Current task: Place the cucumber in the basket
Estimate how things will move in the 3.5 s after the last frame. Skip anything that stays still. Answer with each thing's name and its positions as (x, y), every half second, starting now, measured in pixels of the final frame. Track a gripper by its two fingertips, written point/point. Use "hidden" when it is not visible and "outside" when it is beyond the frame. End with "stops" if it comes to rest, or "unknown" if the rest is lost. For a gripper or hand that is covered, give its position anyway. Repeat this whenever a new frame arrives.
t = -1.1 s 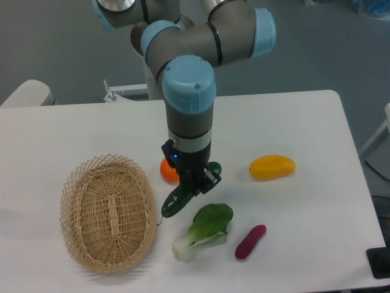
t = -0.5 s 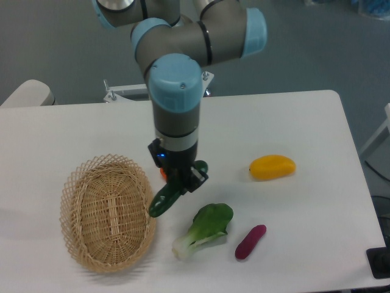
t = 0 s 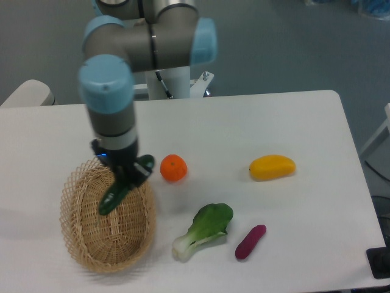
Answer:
dark green cucumber: (126, 184) (97, 192) (100, 205) (106, 213) stops
gripper: (129, 185)/(123, 181) (96, 189)/(89, 187) (105, 212)/(99, 209) (108, 214)/(102, 211) (120, 217)/(90, 205) (118, 234)/(86, 219) (210, 212)/(177, 195) (274, 182)/(245, 158)

